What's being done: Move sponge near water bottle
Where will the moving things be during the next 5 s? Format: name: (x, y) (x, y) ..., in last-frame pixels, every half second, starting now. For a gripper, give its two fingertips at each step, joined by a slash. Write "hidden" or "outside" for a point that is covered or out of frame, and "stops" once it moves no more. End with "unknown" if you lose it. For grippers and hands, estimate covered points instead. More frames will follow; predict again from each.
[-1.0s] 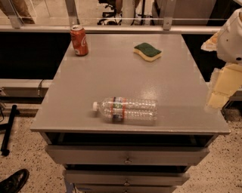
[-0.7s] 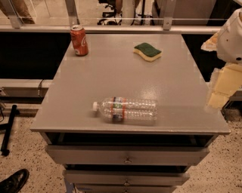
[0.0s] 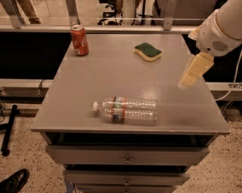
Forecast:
robot gripper with yellow fingers: (182, 87)/(189, 36) (169, 74)/(182, 29) (162, 73)/(179, 30) (148, 67)/(168, 32) (139, 63)/(160, 36) (136, 61)/(157, 39) (138, 60)/(158, 41) (141, 58)/(158, 43) (145, 56)/(155, 46) (147, 54)/(157, 43) (149, 57)/(157, 44)

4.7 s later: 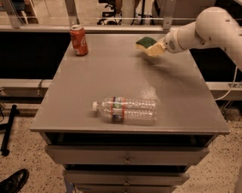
green and yellow sponge: (150, 46) (149, 52) (147, 63) (148, 74) (149, 80) (150, 84) (149, 86) (149, 88) (151, 87) (152, 86) (153, 89)
robot gripper with yellow fingers: (147, 53)/(157, 42) (150, 59)/(158, 46) (150, 70)/(154, 54) (152, 82)/(152, 63) (155, 89)/(152, 68) (158, 92)/(152, 72) (158, 95)/(150, 75) (159, 96)/(149, 77) (160, 95)/(151, 75) (162, 94)/(152, 74) (170, 100)/(150, 65)

